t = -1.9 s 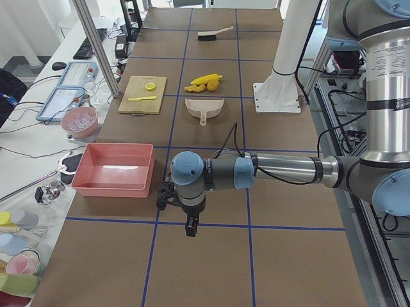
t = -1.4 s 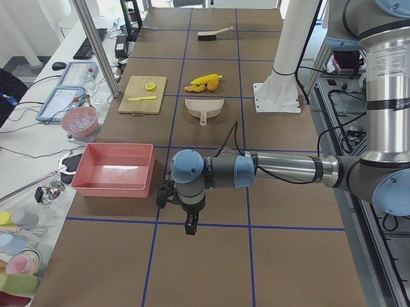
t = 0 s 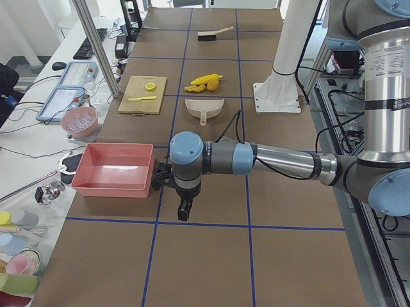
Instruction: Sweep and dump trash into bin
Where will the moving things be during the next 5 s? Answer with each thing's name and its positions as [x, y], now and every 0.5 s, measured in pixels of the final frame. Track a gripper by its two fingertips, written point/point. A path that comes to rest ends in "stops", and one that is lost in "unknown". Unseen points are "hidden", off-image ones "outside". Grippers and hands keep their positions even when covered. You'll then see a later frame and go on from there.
robot's left gripper: [180, 206]/[189, 184] [173, 193]/[184, 173] [158, 170]/[172, 153] [158, 125]/[176, 115] [178, 90]/[196, 86] [188, 87]/[205, 85] [184, 103]/[200, 103] [187, 110]/[203, 110] [192, 112]/[208, 112] [197, 113]/[212, 112] [199, 115]/[214, 114]
robot's right gripper: [214, 2]/outside [213, 1]/outside [216, 4]/outside [215, 8]/[214, 3] [217, 18]/[217, 12] [222, 23]/[222, 17] [224, 26]/[224, 20] [227, 30]/[226, 24] [229, 32]/[227, 26] [230, 32]/[229, 28] [231, 31]/[231, 29]

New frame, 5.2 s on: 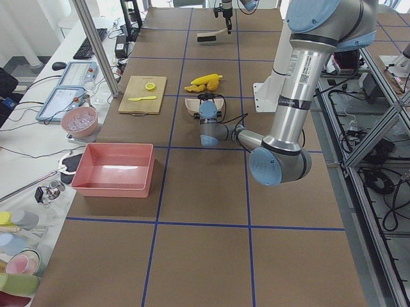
hand brush with black bristles: [212, 35] [212, 45] [212, 54] [212, 62] [212, 69] [211, 75] [210, 78] [209, 81] [208, 84] [206, 86] [204, 87]
yellow corn cob: [206, 79] [206, 79] [206, 79] [206, 80] [207, 81] [206, 83] [203, 87] [200, 91] [199, 94] stops
brown toy potato: [213, 85] [213, 85] [213, 85] [213, 85] [214, 86] [214, 88] [215, 91] [216, 94] [217, 97] [217, 98] [217, 100]
toy ginger root: [195, 88] [195, 88] [195, 88] [195, 88] [195, 89] [195, 90] [194, 93] [194, 96] [194, 99] [194, 101] [194, 103]
robot's right gripper: [231, 31]/[230, 29] [226, 36]/[226, 34] [230, 48]/[229, 46] [233, 58]/[232, 56] [234, 65]/[234, 63] [233, 70]/[232, 68] [232, 73]/[231, 70] [230, 77]/[230, 74] [229, 80]/[228, 78] [228, 82]/[228, 80] [225, 84]/[224, 82]

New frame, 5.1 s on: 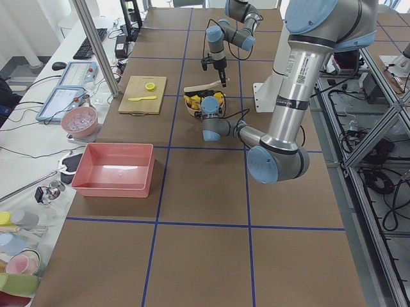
hand brush with black bristles: [204, 88] [200, 86] [197, 85] [194, 82] [198, 75] [202, 70] [203, 67] [202, 69] [200, 74] [199, 78] [201, 81]
yellow corn cob: [202, 96] [204, 95] [205, 94] [206, 93] [200, 87] [196, 84] [196, 84] [196, 85] [197, 86] [198, 88] [198, 91]
robot's right gripper: [225, 84]/[224, 82] [223, 85]/[222, 82] [220, 85]/[220, 83] [215, 76]/[215, 74] [220, 71]/[219, 68] [225, 59]/[225, 56] [226, 55]/[224, 53] [221, 64]/[220, 61] [218, 68]/[216, 66] [220, 71]/[219, 68] [222, 73]/[220, 71]

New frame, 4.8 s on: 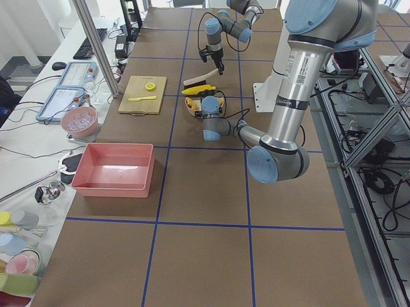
hand brush with black bristles: [201, 79] [201, 83] [201, 86] [201, 88] [202, 91] [200, 90] [198, 89] [197, 83] [198, 71] [198, 58] [201, 46]
beige dustpan: [204, 109] [204, 109] [205, 109] [205, 108] [205, 107] [205, 107] [205, 107] [202, 106] [194, 104] [186, 101] [171, 106]
yellow corn cob: [198, 90] [199, 92] [200, 95] [200, 97] [201, 100] [201, 100] [201, 100] [198, 99] [190, 96] [183, 92] [167, 100]
toy ginger root: [194, 104] [194, 104] [195, 105] [195, 105] [196, 106] [196, 106] [196, 106] [194, 105] [187, 102] [181, 99] [169, 108]
robot's left gripper: [201, 113]/[216, 111] [201, 113]/[216, 111] [201, 113]/[216, 111] [201, 113]/[216, 111] [201, 113]/[216, 110] [201, 112]/[216, 110] [202, 112]/[215, 110] [206, 110]/[211, 110] [206, 108]/[212, 107] [198, 104]/[204, 103] [175, 106]/[180, 104]
robot's right gripper: [221, 72]/[220, 70] [221, 77]/[220, 74] [222, 82]/[221, 80] [222, 86]/[221, 83] [223, 87]/[222, 85] [221, 86]/[221, 84] [219, 82]/[218, 80] [218, 78]/[218, 76] [217, 65]/[217, 63] [216, 53]/[216, 51] [221, 39]/[220, 37]

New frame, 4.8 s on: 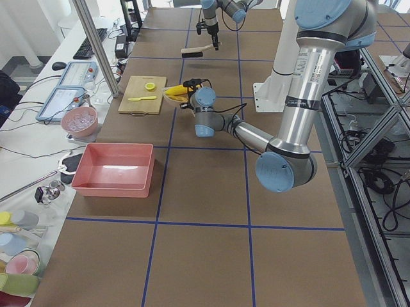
hand brush with black bristles: [198, 51] [203, 39] [208, 31] [209, 31] [210, 31] stops
beige dustpan: [181, 99] [158, 115] [140, 128] [135, 134] [131, 140] [130, 137] [134, 121] [142, 103] [157, 99] [177, 100] [197, 102]
yellow corn cob: [179, 90] [154, 110] [133, 128] [127, 139] [120, 150] [116, 163] [117, 177] stops
brown toy potato: hidden hidden [147, 120] [140, 130] [132, 140] [126, 157] [123, 184] stops
toy ginger root: [177, 98] [159, 120] [145, 139] [144, 145] [143, 152] [141, 163] [139, 180] stops
robot's left gripper: [185, 105]/[190, 103] [167, 112]/[172, 108] [158, 134]/[160, 128] [156, 143]/[156, 136] [152, 138]/[148, 132] [150, 128]/[145, 123] [155, 120]/[152, 113] [162, 112]/[166, 106] [169, 108]/[174, 105] [179, 107]/[185, 106] [203, 108]/[208, 107]
robot's right gripper: [218, 46]/[218, 43] [224, 33]/[223, 31] [227, 25]/[227, 23] [228, 25]/[228, 23] [228, 27]/[227, 25] [227, 28]/[227, 26] [227, 28]/[227, 25] [227, 28]/[226, 23] [224, 22]/[223, 16] [221, 9]/[221, 4] outside

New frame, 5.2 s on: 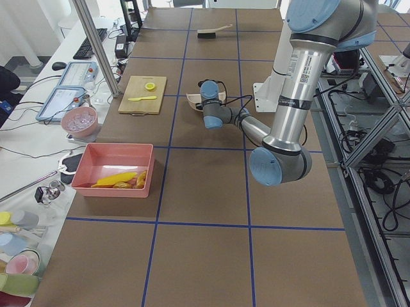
robot's left gripper: [207, 107]/[212, 107] [207, 110]/[212, 112] [208, 114]/[213, 115] [208, 115]/[213, 114] [208, 113]/[213, 113] [208, 112]/[213, 112] [208, 112]/[213, 112] [206, 112]/[215, 112] [203, 109]/[219, 109] [196, 106]/[212, 106] [168, 111]/[185, 110]

